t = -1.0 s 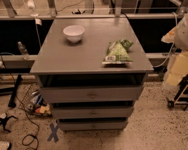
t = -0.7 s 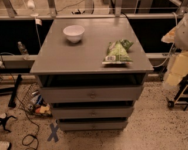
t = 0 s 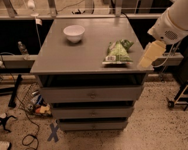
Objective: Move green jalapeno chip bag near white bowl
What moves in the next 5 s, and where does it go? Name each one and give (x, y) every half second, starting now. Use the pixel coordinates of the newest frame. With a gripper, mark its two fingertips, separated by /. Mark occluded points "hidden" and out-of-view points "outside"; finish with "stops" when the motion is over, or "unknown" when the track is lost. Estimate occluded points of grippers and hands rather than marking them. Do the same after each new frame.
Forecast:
green jalapeno chip bag: (118, 53) (118, 53) (118, 53) (118, 51) (117, 48) (116, 44) (115, 43) (108, 42) (97, 41) (94, 40) (93, 40)
robot gripper with yellow fingers: (140, 68)/(149, 33) (124, 64)/(138, 37) (118, 65)/(129, 40) (115, 63)/(124, 43) (114, 57)/(120, 44) (113, 50)/(116, 44) (112, 49)/(115, 45) (105, 48)/(108, 44) (95, 49)/(97, 45) (92, 48)/(95, 44) (91, 47)/(93, 43)

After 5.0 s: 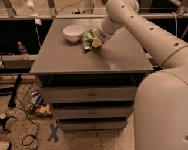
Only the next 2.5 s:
green jalapeno chip bag: (93, 40) (92, 39) (88, 38) (90, 36) (90, 35) (90, 34)
white bowl: (74, 33) (73, 33) (70, 33) stops
robot gripper with yellow fingers: (91, 47)/(93, 43) (90, 47)/(92, 43) (86, 46)/(88, 42) (85, 50)/(93, 35) (87, 50)/(97, 31) (90, 48)/(100, 28)

